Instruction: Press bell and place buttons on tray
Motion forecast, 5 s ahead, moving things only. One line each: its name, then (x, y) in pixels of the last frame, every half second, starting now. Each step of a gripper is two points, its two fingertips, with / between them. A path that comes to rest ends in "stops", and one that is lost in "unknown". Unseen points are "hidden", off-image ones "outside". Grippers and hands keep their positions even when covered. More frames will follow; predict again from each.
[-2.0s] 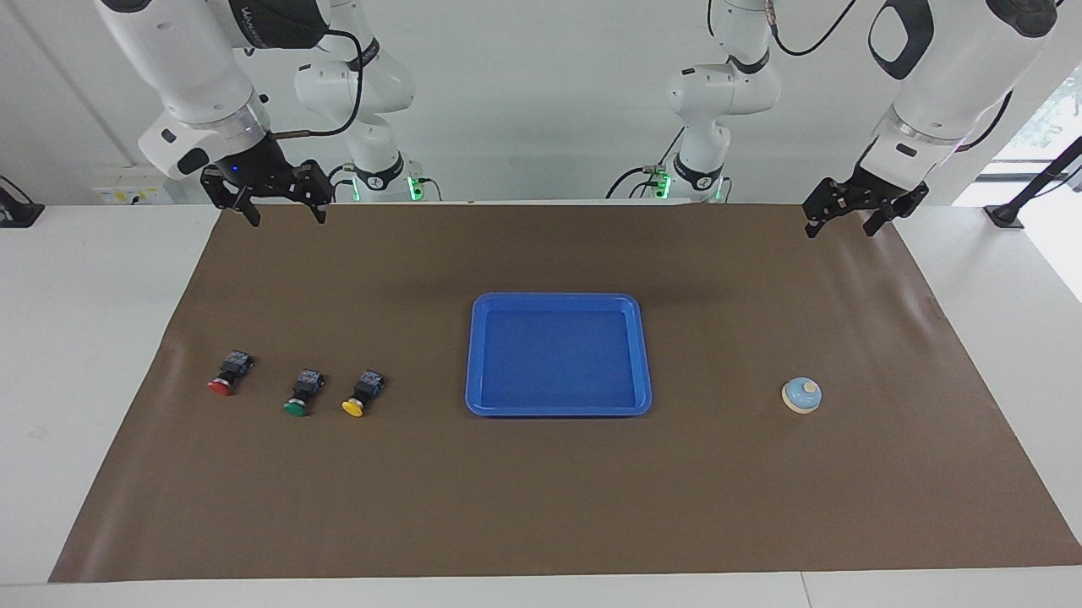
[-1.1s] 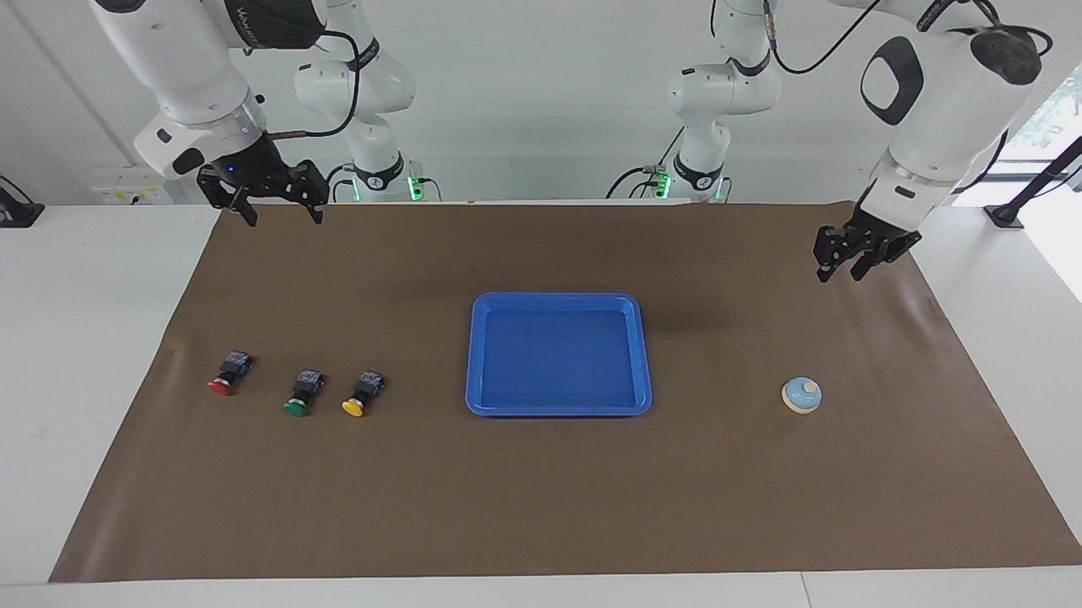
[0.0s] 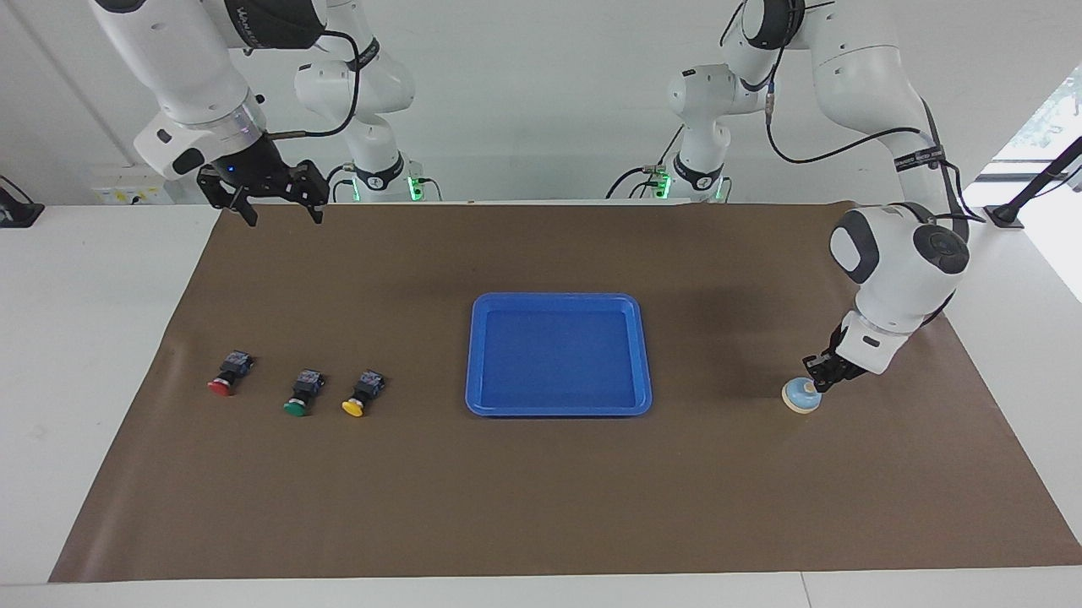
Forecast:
robot's left gripper: (825, 387)/(826, 387) (822, 392)/(823, 391) (833, 341)/(862, 338) (833, 250)/(886, 245) (827, 233)/(880, 228) stops
robot's right gripper: (255, 220)/(316, 218) (255, 220)/(316, 218) (255, 220)/(316, 218) (255, 220)/(316, 218) (255, 220)/(316, 218) (250, 220)/(310, 219) (259, 239)/(317, 239) (290, 290)/(342, 296) (317, 343)/(365, 350) (333, 370)/(380, 377) (339, 386)/(384, 394)

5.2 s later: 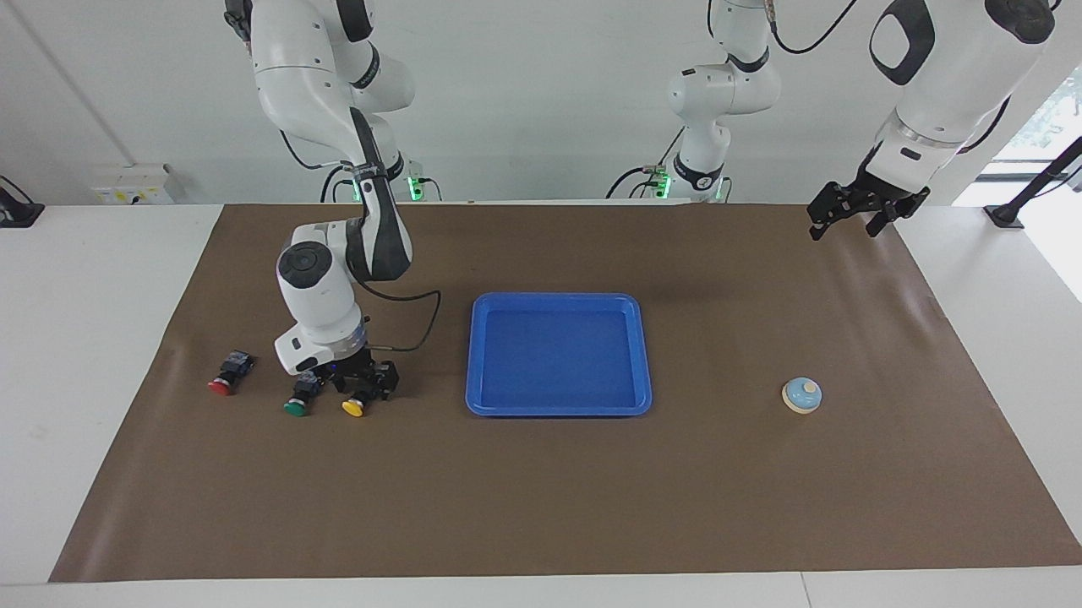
yellow push button: (362, 393) (366, 391) (399, 370) (493, 333) (510, 339) stops
robot's right gripper: (341, 389)/(383, 396) (361, 393)/(382, 397) (392, 367)/(415, 370) (485, 331)/(508, 333) (502, 341)/(523, 343) (498, 343)/(518, 345) (480, 334)/(524, 340) (383, 333)/(431, 348) (273, 355)/(323, 363) (268, 377)/(315, 383) (281, 389)/(326, 395)

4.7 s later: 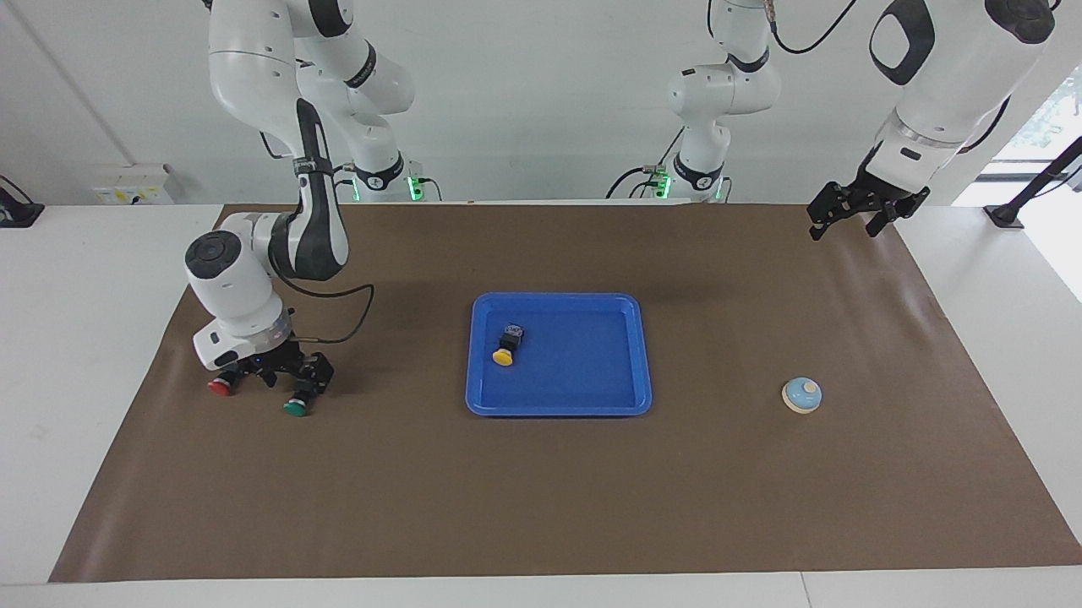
green push button: (303, 392) (303, 392) (306, 390) (390, 369) (487, 346) (557, 339) stops
robot's right gripper: (273, 384)/(320, 390) (286, 390)/(325, 395) (299, 388)/(320, 390) (374, 366)/(398, 368) (491, 340)/(514, 344) (547, 339)/(568, 343) (553, 343)/(573, 346) (520, 335)/(563, 350) (352, 348)/(401, 365) (222, 359)/(270, 372) (201, 361)/(245, 373)

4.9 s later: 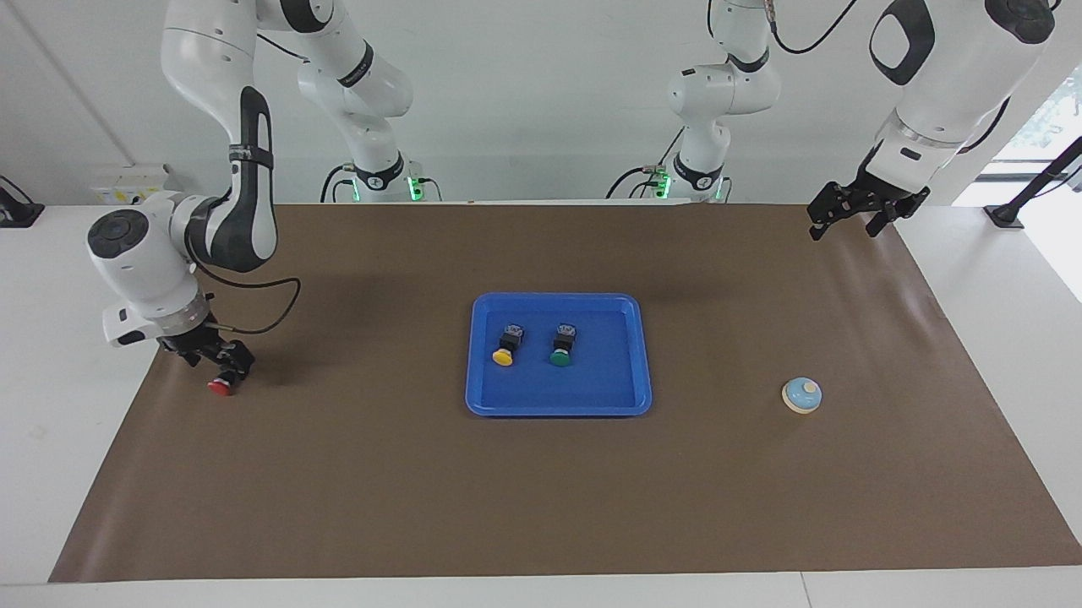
red push button: (230, 373) (229, 373) (244, 373) (308, 366) (415, 346) (538, 325) (599, 330) stops
robot's right gripper: (200, 361)/(243, 373) (216, 363)/(249, 372) (232, 366)/(251, 371) (308, 353)/(330, 358) (479, 320)/(500, 325) (577, 321)/(597, 324) (594, 329)/(613, 331) (596, 329)/(618, 332) (553, 327)/(598, 340) (432, 329)/(484, 342) (304, 313)/(362, 314)

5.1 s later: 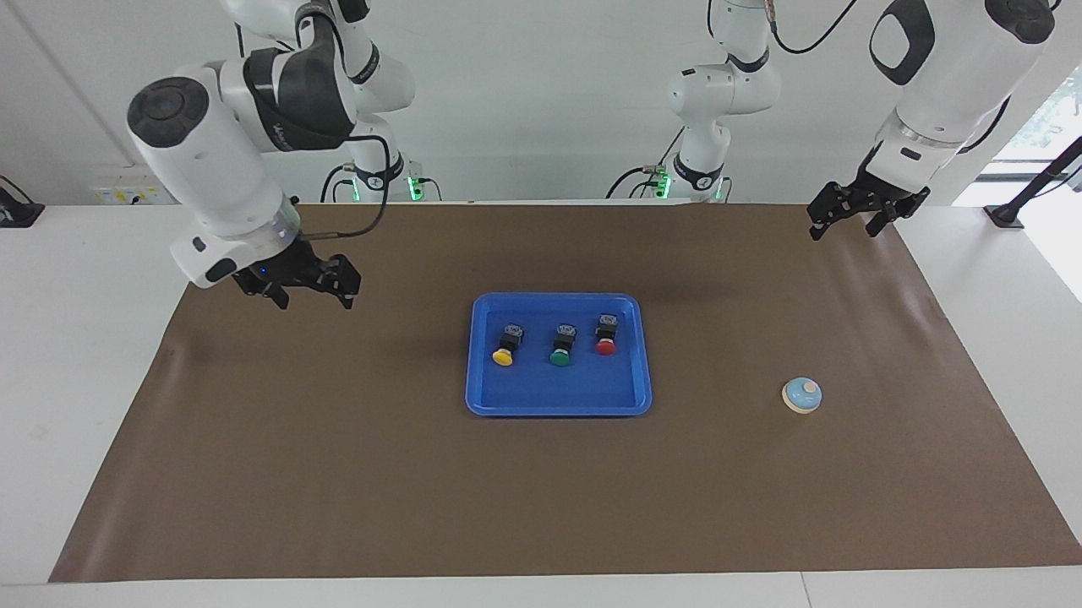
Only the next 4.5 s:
robot's left gripper: (820, 234)/(872, 230) (841, 259)/(866, 256) (848, 345)/(849, 345) (831, 378)/(832, 378) (826, 387)/(826, 387) (821, 389)/(821, 389) (856, 334)/(870, 331) (848, 235)/(900, 228) (839, 228)/(892, 221) (828, 226)/(880, 220)
robot's right gripper: (287, 303)/(346, 303) (239, 225)/(301, 226) stops

